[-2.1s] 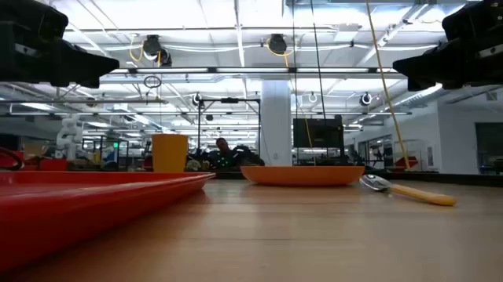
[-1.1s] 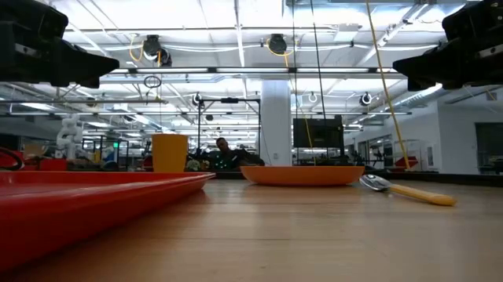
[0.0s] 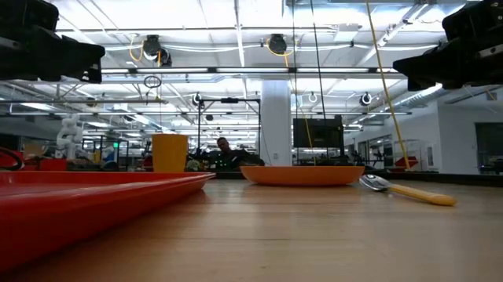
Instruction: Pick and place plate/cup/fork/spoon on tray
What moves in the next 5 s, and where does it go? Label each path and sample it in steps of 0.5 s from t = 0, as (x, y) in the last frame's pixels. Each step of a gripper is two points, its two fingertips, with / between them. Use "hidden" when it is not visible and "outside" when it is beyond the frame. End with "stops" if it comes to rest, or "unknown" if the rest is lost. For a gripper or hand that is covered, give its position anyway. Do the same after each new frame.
orange cup: (170, 155) (170, 155) (170, 155) (170, 155) (170, 155) (170, 155) (170, 155) (170, 155) (173, 150) (190, 117) (198, 55)
robot's left gripper: (101, 50)/(101, 50) (101, 49)/(100, 49) (104, 5)/(103, 4) outside outside (170, 42)/(171, 42) (166, 102)/(164, 104) (171, 131)/(167, 136) (172, 139)/(172, 140) (189, 101)/(189, 101) (196, 29)/(195, 29)
robot's right gripper: (397, 71)/(397, 71) (397, 71)/(397, 71) (397, 71)/(397, 71) (396, 61)/(396, 61) (396, 60)/(396, 60) (397, 40)/(397, 40) (396, 42)/(396, 42) (393, 50)/(393, 50) (382, 67)/(382, 67) (374, 58)/(374, 58) (371, 80)/(371, 80)

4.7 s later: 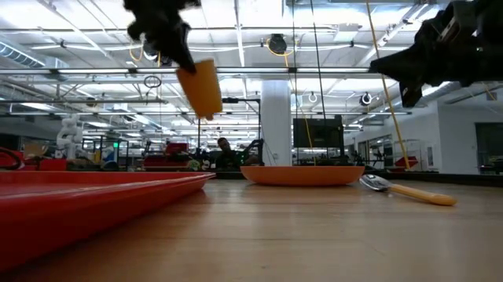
orange cup: (201, 89) (196, 33) (171, 12) (170, 81) (163, 143) (176, 150) (184, 150) stops
orange plate: (303, 175) (303, 175) (303, 175) (303, 175) (303, 175) (303, 175) (303, 175) (303, 175) (303, 175) (303, 175) (297, 167)
robot's left gripper: (196, 71)/(196, 71) (183, 5)/(182, 4) outside (151, 69)/(150, 69) (158, 117)/(157, 117) (174, 128)/(174, 129) (183, 128)/(182, 128) (188, 119)/(184, 120) (217, 63)/(214, 63) (237, 43)/(236, 42) (235, 44)/(234, 43)
robot's right gripper: (373, 70)/(373, 70) (371, 81)/(371, 81) (370, 82)/(370, 82) (369, 83)/(369, 83) (369, 82)/(369, 82) (369, 83)/(369, 83) (369, 84)/(369, 84) (369, 86)/(369, 86) (349, 105)/(349, 105) (318, 137)/(317, 138) (319, 166)/(317, 164)

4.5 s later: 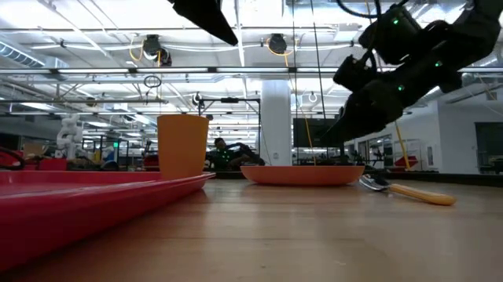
orange plate: (303, 175) (297, 167) (292, 158) (287, 149) (258, 89) (204, 41) (116, 38) (63, 81) (53, 130) (49, 162) (54, 170)
robot's left gripper: (237, 43)/(236, 42) (235, 44)/(234, 43) (235, 42)/(233, 40) (238, 34)/(237, 31) (192, 5)/(190, 1) outside outside outside outside stops
robot's right gripper: (318, 137)/(317, 138) (319, 166)/(317, 164) (318, 167)/(317, 166) (297, 125)/(297, 125) (272, 57)/(272, 57) (226, 3)/(226, 3) outside (42, 22)/(42, 22) (17, 106)/(17, 106) (48, 128)/(49, 127) (64, 144)/(65, 141)

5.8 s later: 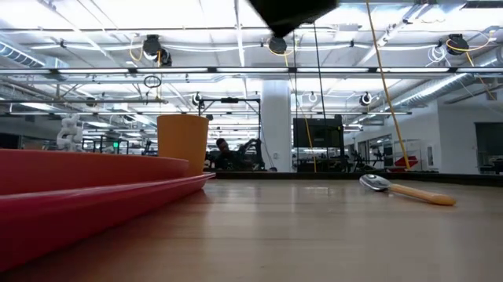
red-handled fork: hidden hidden hidden hidden hidden (374, 81) (321, 65) (298, 48) (290, 45) (283, 44) (216, 31)
robot's left gripper: outside outside outside outside outside outside (314, 23)/outside (296, 50)/(306, 34) (294, 55)/(299, 50) (295, 52)/(298, 46) (243, 37)/(242, 26)
robot's right gripper: outside/(286, 24) outside/(471, 104) outside outside outside (419, 94)/(417, 95) (350, 67)/(349, 68) (320, 51)/(320, 51) (316, 50)/(315, 50) (324, 27)/(318, 34) outside

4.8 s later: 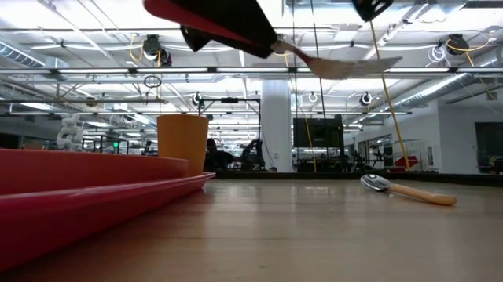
orange plate: (59, 177) (59, 177) (59, 177) (59, 177) (59, 177) (59, 177) (59, 177) (59, 177) (65, 177) (68, 177) (69, 177)
red-handled fork: (273, 43) (130, 12) hidden hidden hidden hidden (12, 183) (12, 183) (26, 184) (32, 184) (35, 184)
robot's left gripper: (274, 52)/(275, 46) (102, 4)/outside outside outside outside outside outside outside outside outside outside
robot's right gripper: outside outside outside outside outside outside outside outside outside outside (388, 67)/(370, 77)

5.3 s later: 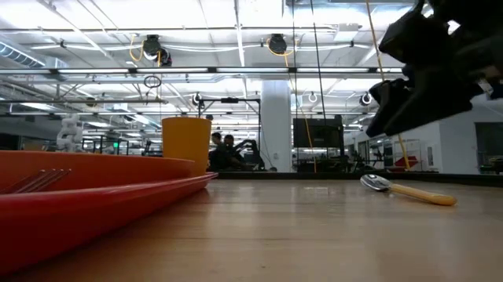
yellow-handled spoon: (408, 190) (408, 190) (408, 190) (399, 190) (373, 185) (350, 151) (335, 120) (334, 119) (332, 116) (328, 113) (327, 110)
robot's left gripper: outside outside outside outside outside outside (300, 44)/(324, 17) (303, 86)/(325, 73) (304, 108)/(313, 106) (311, 102)/(318, 99) (313, 99)/(316, 98)
robot's right gripper: (383, 123)/(369, 125) (370, 123)/(350, 124) (404, 176)/(378, 174) (398, 190)/(379, 187) (391, 188)/(389, 188) (375, 163)/(375, 163) (360, 133)/(360, 133) (352, 131)/(352, 131) (349, 128)/(349, 128) (347, 127)/(347, 127) (344, 123)/(344, 123)

